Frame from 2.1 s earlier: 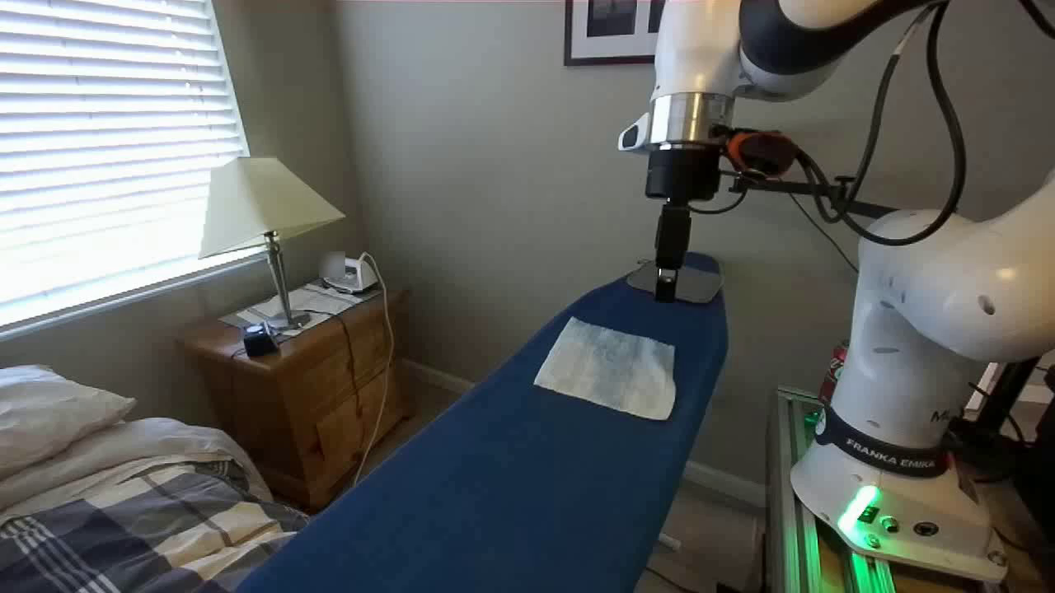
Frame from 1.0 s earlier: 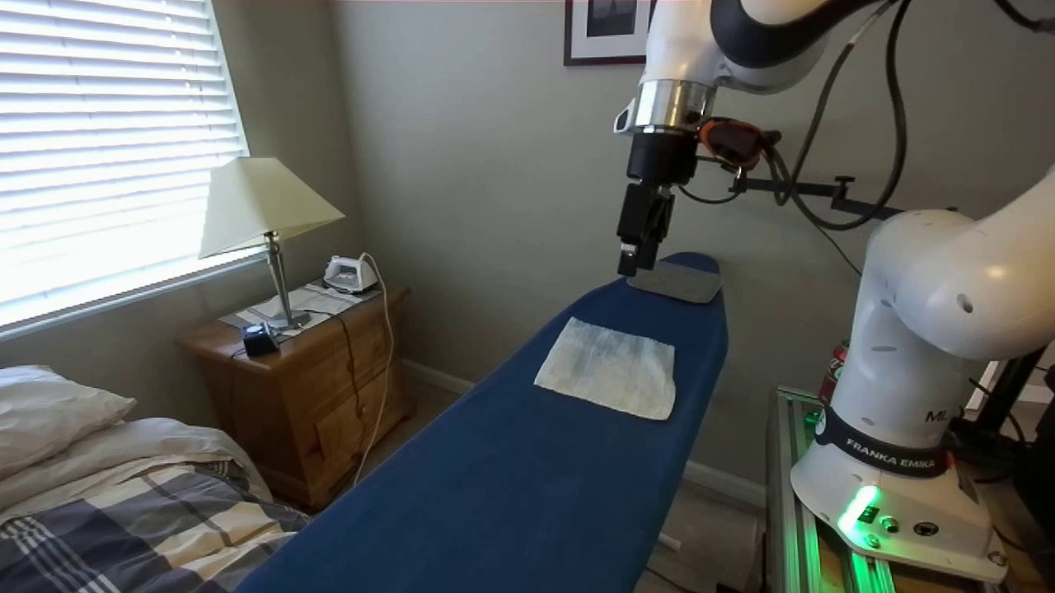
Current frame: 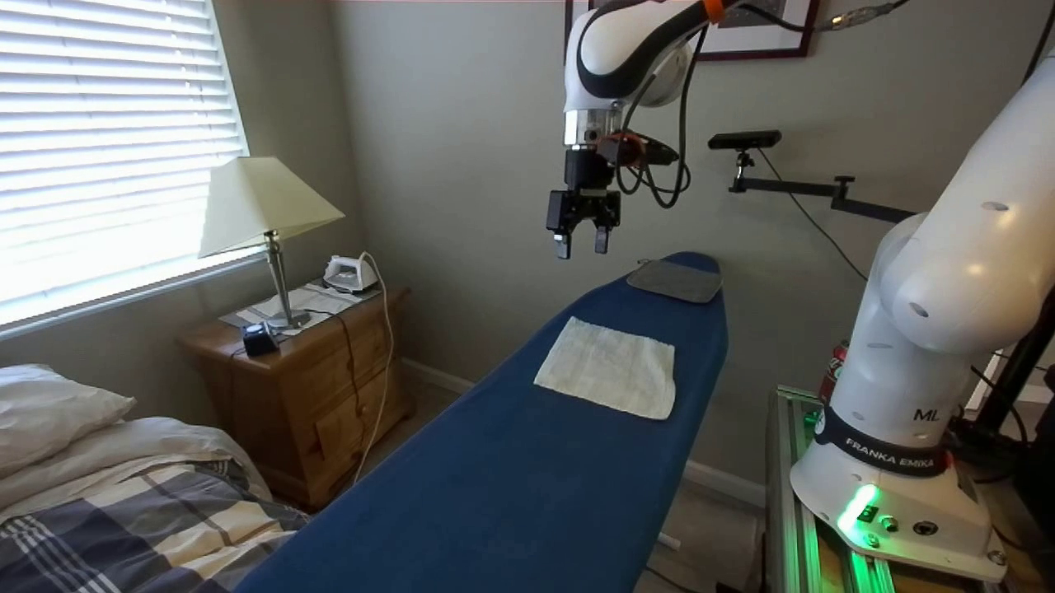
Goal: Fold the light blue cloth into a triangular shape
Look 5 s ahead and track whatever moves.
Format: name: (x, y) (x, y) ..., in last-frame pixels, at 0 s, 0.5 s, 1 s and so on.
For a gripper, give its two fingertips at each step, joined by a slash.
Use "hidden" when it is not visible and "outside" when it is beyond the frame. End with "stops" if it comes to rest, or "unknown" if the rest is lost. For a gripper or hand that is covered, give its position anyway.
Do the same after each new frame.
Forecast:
gripper: (601, 253)/(567, 258) (606, 255)/(575, 264) (596, 246)/(580, 267) (580, 259)/(570, 280) (581, 275)/(576, 296) (578, 297)/(577, 316) (571, 301)/(569, 319) (572, 301)/(569, 319) (571, 301)/(569, 320) (567, 306)/(568, 325) (569, 316)/(570, 327)

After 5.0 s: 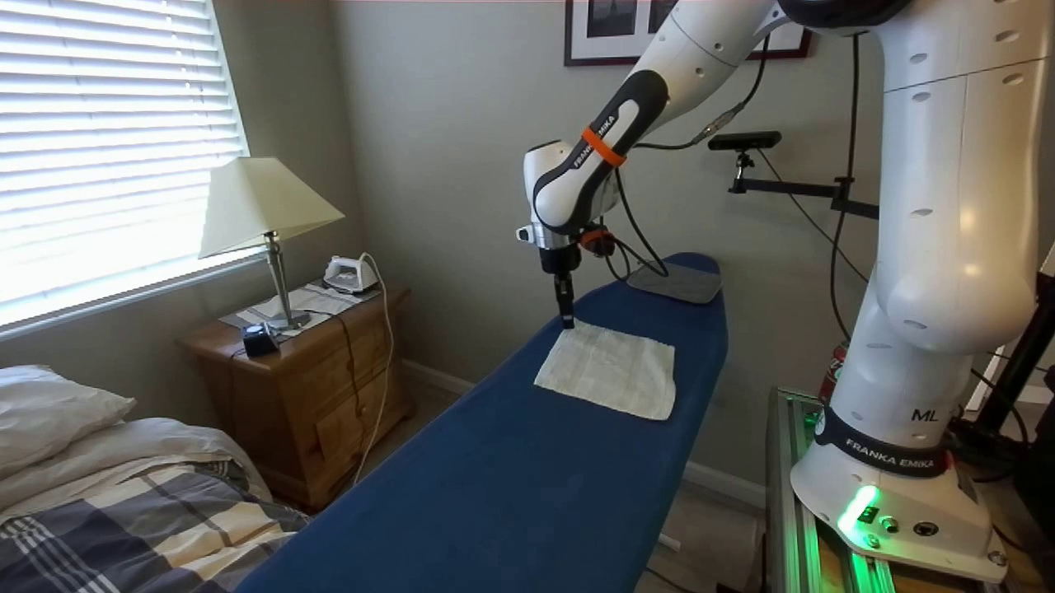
gripper: (569, 316)/(570, 327) (572, 319)/(573, 329) (575, 326)/(576, 327) (578, 328)/(579, 328) (592, 338)/(592, 339) (612, 355)/(613, 356) (630, 365)/(631, 366) (642, 376)/(643, 377) (646, 383)/(648, 384) (649, 386)/(650, 387) (651, 388)/(659, 393)

